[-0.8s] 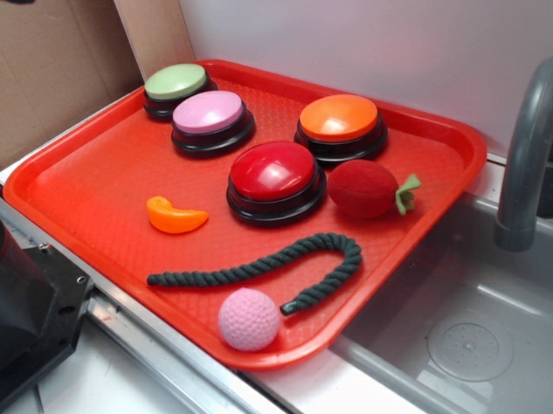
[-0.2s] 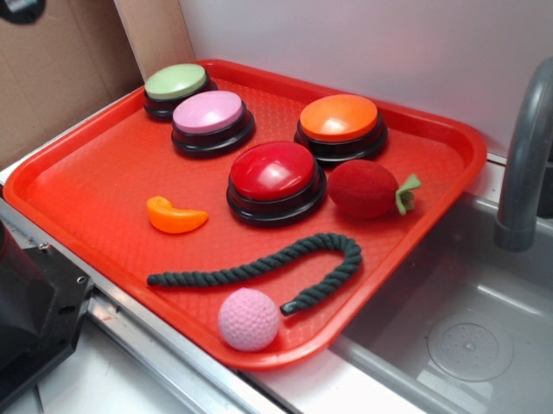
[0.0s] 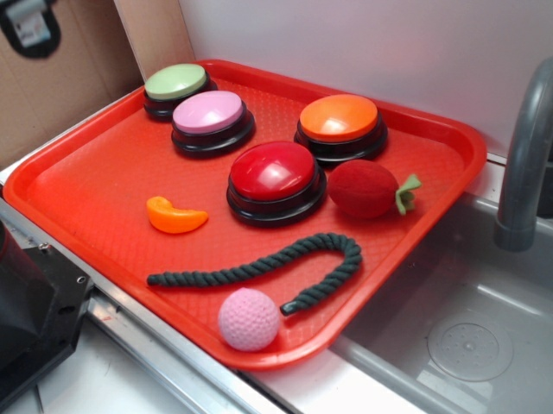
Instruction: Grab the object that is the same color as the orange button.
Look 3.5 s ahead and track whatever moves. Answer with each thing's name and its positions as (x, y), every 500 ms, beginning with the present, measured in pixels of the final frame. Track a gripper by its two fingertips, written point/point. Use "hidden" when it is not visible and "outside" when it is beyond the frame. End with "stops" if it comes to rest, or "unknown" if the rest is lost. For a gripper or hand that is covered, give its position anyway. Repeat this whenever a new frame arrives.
orange toy fruit slice: (176, 216) (176, 216) (176, 216) (176, 216) (179, 214) (184, 211) (154, 184) (112, 127)
robot's right gripper: (43, 24)/(61, 49) (120, 90)/(102, 120) (172, 155)/(144, 194) (193, 195)/(160, 236) (192, 206)/(174, 235) (199, 208)/(186, 231) (172, 191)/(165, 212) (129, 124)/(136, 139)

